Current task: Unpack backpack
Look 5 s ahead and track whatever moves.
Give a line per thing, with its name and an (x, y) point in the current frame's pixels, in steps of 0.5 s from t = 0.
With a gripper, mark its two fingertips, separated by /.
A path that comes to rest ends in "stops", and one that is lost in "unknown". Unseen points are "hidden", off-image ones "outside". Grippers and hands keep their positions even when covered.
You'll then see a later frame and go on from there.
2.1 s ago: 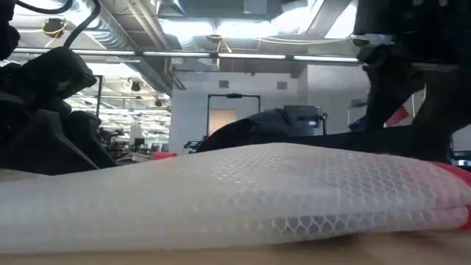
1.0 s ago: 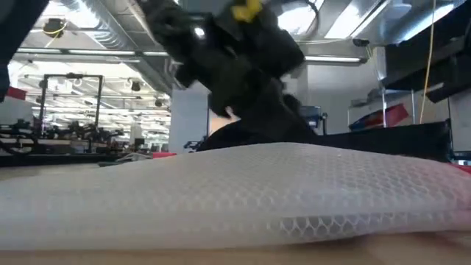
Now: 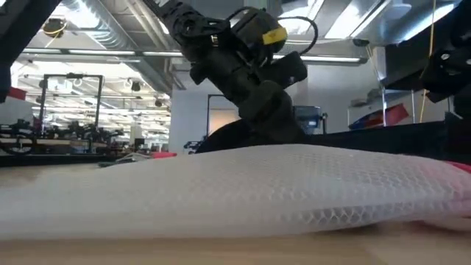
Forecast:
white mesh pouch with pink trim: (243, 195) (238, 198) (235, 201) (235, 204) (235, 206) (235, 206) (235, 206) (234, 204) (229, 205) (222, 206) (221, 206)
left gripper: (302, 160)/(311, 156) (293, 160)/(302, 156) (287, 159)/(296, 154) (285, 155)/(295, 150) (295, 130)/(302, 126) (269, 146)/(284, 143) (236, 161)/(253, 157) (231, 163)/(248, 160) stops
right gripper: (434, 166)/(453, 173) (379, 161)/(395, 168) (343, 152)/(357, 159) (337, 135)/(348, 141) (361, 134)/(373, 140) (397, 158)/(414, 167) (345, 158)/(373, 165) (321, 155)/(344, 162) (293, 146)/(316, 153) (264, 136)/(289, 143) (252, 133)/(280, 140)

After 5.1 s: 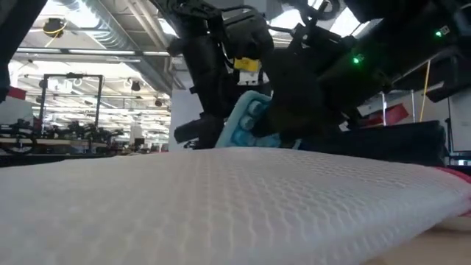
white mesh pouch with pink trim: (221, 206) (217, 206) (217, 206) (217, 206) (217, 206) (217, 206) (217, 206) (217, 206) (216, 206) (209, 206) (201, 206)
teal calculator: (261, 132) (253, 134) (252, 132) hidden hidden hidden hidden hidden hidden hidden (250, 156)
left gripper: (232, 163)/(249, 160) (228, 162)/(245, 158) (216, 140)/(232, 132) (207, 111)/(221, 104) (202, 142)/(219, 137) (195, 152)/(212, 148) (191, 156)/(209, 152) (190, 157)/(208, 152) (189, 157)/(207, 152) (187, 157)/(205, 152) (186, 153)/(205, 149)
right gripper: (251, 132)/(280, 140) (242, 119)/(269, 125) (235, 115)/(261, 118) (217, 147)/(235, 153) (269, 155)/(287, 158) (295, 155)/(313, 161) (300, 153)/(318, 162) (291, 150)/(309, 162) (283, 148)/(301, 162) (280, 150)/(297, 164) (280, 151)/(291, 163)

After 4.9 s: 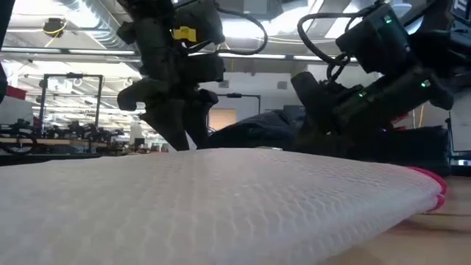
white mesh pouch with pink trim: (204, 206) (191, 206) (184, 206) stops
teal calculator: (254, 158) (234, 149) (199, 100) (157, 65) (150, 93) (144, 122) (144, 137) (143, 146) (139, 150) stops
left gripper: (186, 157)/(205, 152) (188, 136)/(206, 133) (168, 54)/(187, 54) (140, 24)/(169, 16) outside outside (0, 195)/(7, 180) (0, 199)/(7, 185) outside outside outside
right gripper: (283, 153)/(294, 165) (269, 141)/(280, 155) (242, 95)/(251, 107) (204, 59)/(214, 70) (189, 87)/(198, 95) (175, 114)/(183, 120) (171, 129)/(178, 134) (169, 136)/(176, 140) (166, 136)/(175, 140) (168, 123)/(181, 132) (178, 71)/(193, 93)

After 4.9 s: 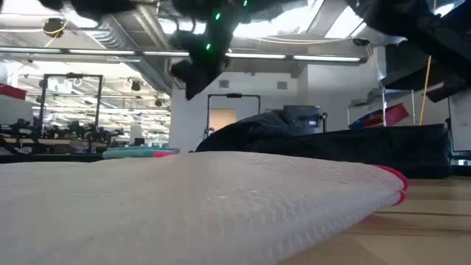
white mesh pouch with pink trim: (184, 207) (184, 207) (184, 207) (184, 207) (190, 191) (198, 171) (206, 151) (218, 146) (231, 142) (235, 133) (235, 132)
right gripper: (172, 72)/(188, 100) (201, 66)/(212, 66) (218, 108)/(234, 110) (236, 150)/(257, 155) (234, 137)/(255, 143) (227, 111)/(247, 118) (221, 85)/(239, 92) (242, 77)/(259, 84) (264, 69)/(279, 77) (279, 59)/(294, 67) (285, 64)/(300, 71)

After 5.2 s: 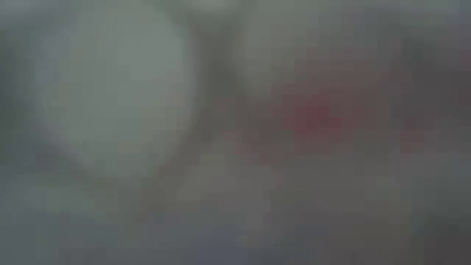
white mesh pouch with pink trim: (235, 132) (235, 169) (239, 186) (243, 197) (247, 208) (247, 208) (247, 208) (239, 192) (221, 155) (223, 134) (228, 140)
right gripper: (287, 66)/(302, 74) (284, 118)/(299, 124) (315, 137)/(331, 142) (354, 148)/(371, 152) (394, 158)/(412, 162) (353, 140)/(381, 144) (324, 138)/(355, 141) (323, 141)/(360, 145) (302, 99)/(320, 103) (283, 79)/(302, 84) (271, 85)/(289, 91)

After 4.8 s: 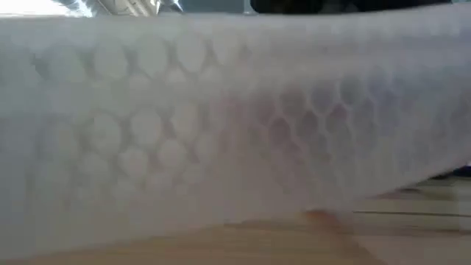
white mesh pouch with pink trim: (224, 121) (232, 169) (209, 155) (200, 160) (229, 190) (235, 193) (206, 151) (221, 173) (213, 158) (226, 177) (239, 195)
right gripper: (272, 66)/(291, 72) (270, 114)/(285, 119) (260, 97)/(275, 103) (243, 101)/(258, 107) (245, 143)/(260, 148) (241, 145)/(255, 150) (213, 85)/(228, 90) (210, 103)/(224, 108) (221, 103)/(235, 108) (255, 116)/(271, 121) (289, 129)/(306, 134)

